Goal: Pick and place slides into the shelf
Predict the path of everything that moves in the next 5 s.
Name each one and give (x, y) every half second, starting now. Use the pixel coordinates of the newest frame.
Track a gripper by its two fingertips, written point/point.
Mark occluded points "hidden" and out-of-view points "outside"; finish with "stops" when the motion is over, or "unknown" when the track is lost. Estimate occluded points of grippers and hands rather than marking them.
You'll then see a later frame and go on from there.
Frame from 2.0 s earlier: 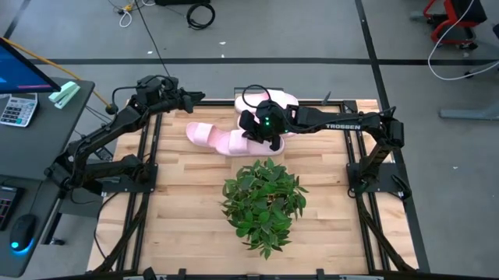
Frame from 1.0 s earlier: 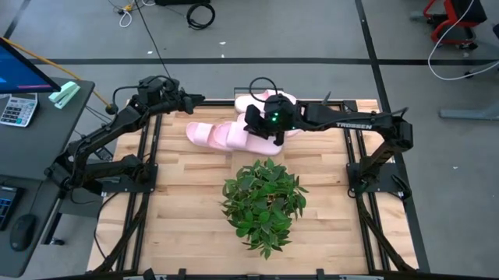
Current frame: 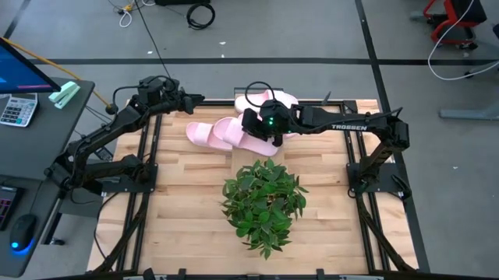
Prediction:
pink slide sandal: (246, 136) (246, 136) (246, 136) (246, 137) (244, 139) (242, 141) (247, 147) stops
robot's right gripper: (242, 129)/(248, 133) (243, 126)/(248, 130) (240, 124)/(245, 128) (240, 128)/(241, 129) (238, 134)/(239, 134) (236, 131)/(236, 132) (239, 141)/(239, 141) (240, 141)/(242, 143) (238, 140)/(242, 142) (242, 143)/(246, 145) (253, 137)/(256, 138)

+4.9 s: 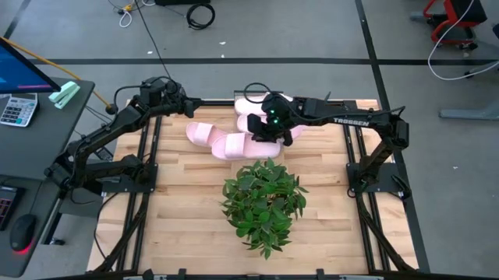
pink slide sandal: (215, 138) (215, 138) (215, 138) (216, 138) (218, 138) (219, 138) (219, 138) (219, 138) (220, 137) (218, 135) (212, 128)
robot's left gripper: (201, 100)/(204, 102) (196, 117)/(200, 118) (189, 124)/(194, 126) (193, 129)/(200, 130) (202, 131)/(209, 131) (202, 129)/(208, 128) (204, 128)/(209, 127) (204, 129)/(210, 129) (204, 133)/(210, 133) (208, 131)/(209, 131) (200, 119)/(201, 119)
robot's right gripper: (251, 140)/(255, 141) (263, 121)/(266, 122) (280, 106)/(282, 107) (282, 113)/(285, 113) (281, 116)/(285, 116) (282, 115)/(285, 114) stops

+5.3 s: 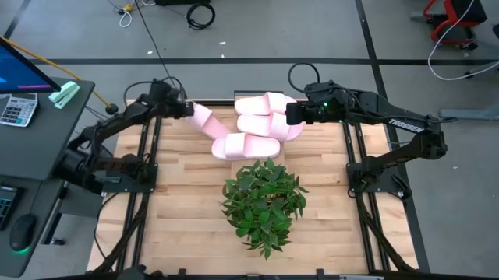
pink slide sandal: (207, 123) (194, 102) (189, 91) (183, 91) (179, 92) (191, 117) (200, 135) stops
robot's left gripper: (194, 111)/(194, 111) (185, 97)/(185, 97) (174, 83)/(174, 83) (159, 85)/(159, 85) (156, 89)/(156, 89) (172, 74)/(172, 74) (181, 88)/(181, 88) (182, 108)/(188, 109) (184, 108)/(194, 110) (183, 112)/(192, 114) (181, 121)/(190, 123)
robot's right gripper: (285, 113)/(288, 113) (285, 112)/(288, 112) (286, 111)/(289, 111) (287, 109)/(290, 108) (288, 105)/(291, 105) (286, 110)/(289, 109) (283, 119)/(286, 118) (283, 120)/(286, 118) (283, 120)/(286, 118) (282, 126)/(285, 124) (281, 132)/(284, 130)

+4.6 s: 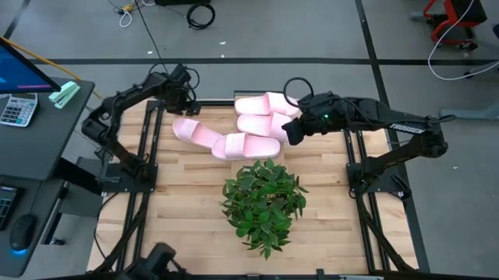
pink slide sandal: (200, 135) (200, 135) (200, 135) (201, 135) (201, 130) (198, 104) (196, 78) (197, 73) (201, 99) (216, 118) (226, 134)
robot's left gripper: (182, 114)/(192, 116) (183, 123)/(192, 124) (183, 121)/(191, 122) (186, 120)/(193, 119) (192, 124)/(198, 122) (196, 122)/(196, 122) (192, 86)/(192, 86) (175, 58)/(175, 58) (183, 92)/(183, 92) (203, 110)/(204, 110) (212, 127)/(212, 127)
robot's right gripper: (282, 127)/(285, 126) (281, 132)/(284, 130) (281, 132)/(284, 130) (281, 132)/(284, 130) (281, 132)/(284, 131) (282, 130)/(284, 129) (282, 129)/(285, 127) (282, 131)/(284, 130) (285, 134)/(287, 132) (290, 152)/(291, 148) (299, 160)/(299, 156)

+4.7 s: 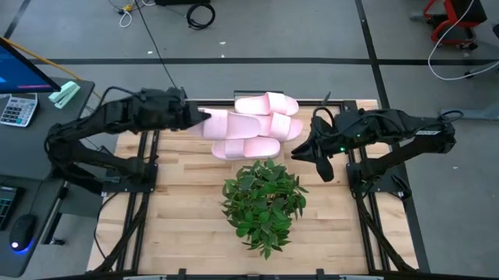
pink slide sandal: (224, 125) (228, 139) (232, 153) (233, 161) (231, 159) (232, 160) (234, 163) (235, 163) (244, 168) stops
robot's left gripper: (210, 116)/(210, 116) (215, 140)/(215, 139) (219, 148)/(219, 148) (225, 154)/(226, 154) (220, 151)/(221, 151) (223, 154)/(223, 154) (220, 153)/(221, 152) (222, 152)/(222, 152) (237, 159)/(237, 159) (235, 162)/(235, 162) (231, 162)/(234, 161)
robot's right gripper: (292, 157)/(292, 153) (303, 157)/(303, 153) (328, 147)/(327, 142) (333, 141)/(333, 137) (325, 145)/(325, 141) (316, 146)/(317, 142) (324, 147)/(324, 142) stops

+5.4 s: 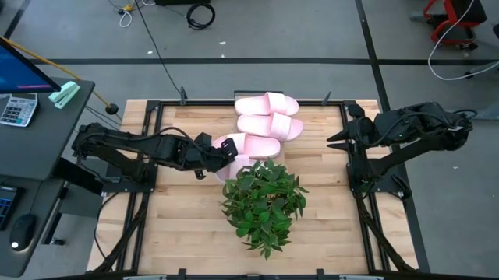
pink slide sandal: (246, 146) (250, 148) (252, 149) (252, 149) (252, 149) (254, 149) (255, 150) stops
pink slide sandal: (246, 169) (252, 170) (255, 170) (255, 170) (256, 170) (259, 170) (261, 171) stops
wooden shelf with black frame: (259, 159) (262, 161) (264, 161) (264, 161) (264, 161) (265, 162) stops
robot's left gripper: (233, 159)/(234, 159) (238, 166)/(240, 165) (238, 167)/(239, 167) (239, 167)/(240, 167) (240, 164)/(242, 164) (243, 167)/(244, 166) (247, 167)/(248, 167) (244, 175)/(249, 174) (244, 175)/(251, 175) (243, 176)/(252, 175) (239, 176)/(253, 174)

